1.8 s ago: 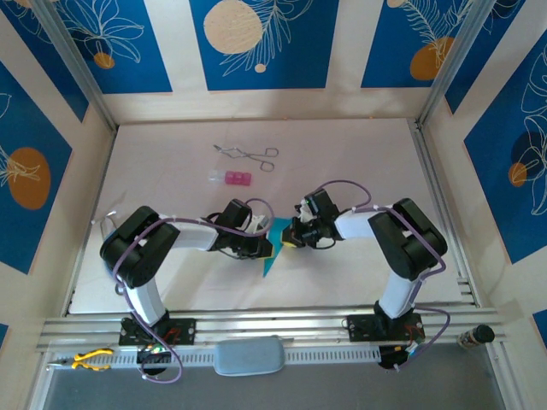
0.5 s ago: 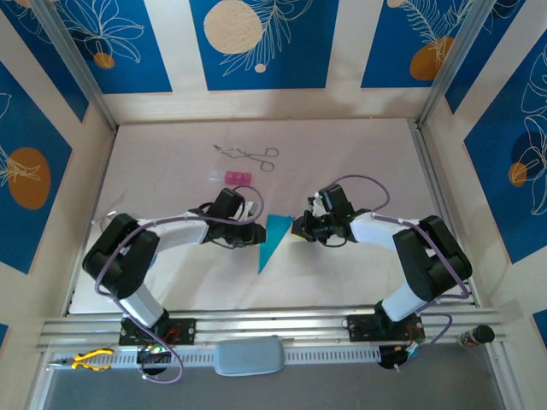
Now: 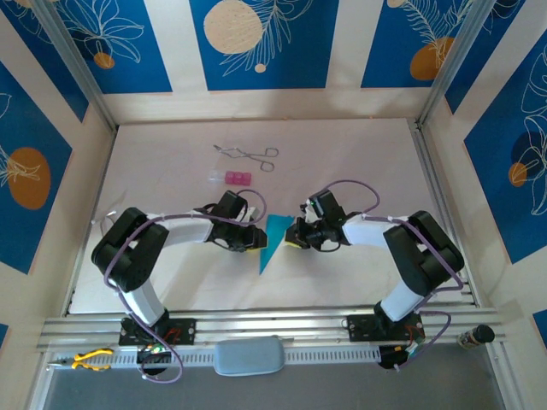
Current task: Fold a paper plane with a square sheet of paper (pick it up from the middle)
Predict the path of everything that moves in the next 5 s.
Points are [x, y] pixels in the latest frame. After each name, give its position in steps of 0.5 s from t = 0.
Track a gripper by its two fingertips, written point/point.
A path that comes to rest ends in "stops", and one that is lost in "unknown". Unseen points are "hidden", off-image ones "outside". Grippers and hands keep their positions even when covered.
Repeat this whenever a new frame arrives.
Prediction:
robot's left gripper: [259, 247]/[266, 245] [263, 248]/[268, 247] [271, 245]/[272, 245] [269, 238]/[269, 238] [267, 239]/[267, 239] [266, 237]/[267, 237] [265, 239]/[272, 239] [268, 240]/[275, 240] [269, 233]/[279, 234] [276, 227]/[283, 228] [275, 233]/[284, 234]
robot's right gripper: [286, 240]/[287, 240] [284, 243]/[286, 243] [282, 243]/[284, 244] [281, 232]/[288, 236] [275, 227]/[282, 231] [281, 235]/[283, 236] [282, 240]/[282, 240] stops

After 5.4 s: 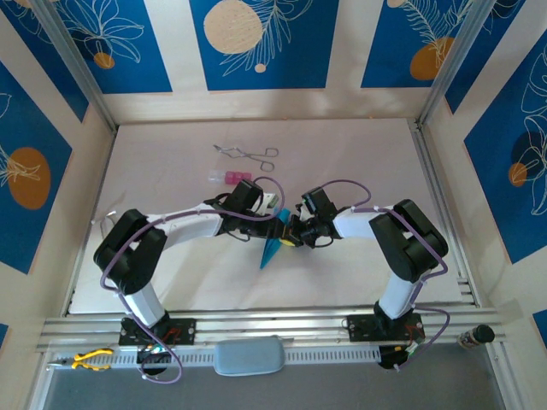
robot's left gripper: [274, 232]/[283, 233] [274, 230]/[283, 232] [273, 231]/[282, 232] [270, 234]/[279, 235] [267, 238]/[276, 240] [266, 242]/[276, 244] [265, 246]/[276, 248] [266, 248]/[274, 250] [270, 247]/[277, 249] stops

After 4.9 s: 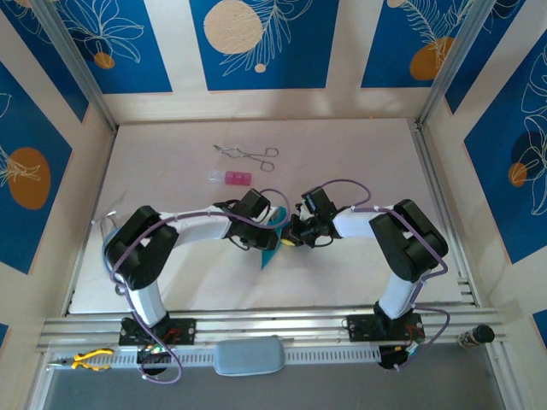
teal folded paper: [273, 232] [270, 229] [262, 222] stops
robot's left gripper: [270, 245]/[274, 246] [270, 246]/[273, 247] [258, 236]/[260, 236] [253, 239]/[257, 239] [253, 240]/[259, 240] [257, 239]/[267, 240] [257, 239]/[269, 238] [254, 234]/[270, 233] [240, 211]/[262, 211] [246, 229]/[260, 228] [248, 235]/[262, 233]
robot's right gripper: [282, 239]/[282, 239] [281, 239]/[282, 239] [294, 228]/[297, 231] [297, 233]/[302, 236] [298, 234]/[302, 237] [305, 230]/[310, 233] [317, 228]/[321, 231] [323, 223]/[328, 226] [349, 196]/[360, 201] [327, 201]/[335, 204] [321, 209]/[328, 212]

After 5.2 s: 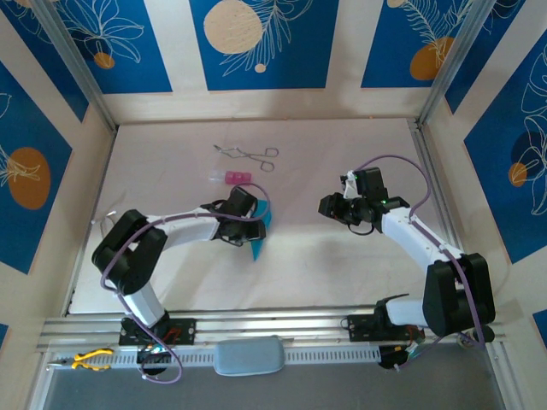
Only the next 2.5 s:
teal folded paper: [259, 223] [267, 223] [274, 223] [277, 223] [276, 222] [269, 222]
robot's left gripper: [252, 236]/[261, 234] [264, 236]/[266, 236] [268, 237]/[273, 238] [267, 236]/[279, 238] [262, 236]/[282, 236] [258, 230]/[280, 230]
robot's right gripper: [321, 209]/[328, 212] [321, 211]/[329, 214] [323, 214]/[331, 217] [325, 215]/[333, 219] [337, 210]/[345, 214] [348, 204]/[359, 208]

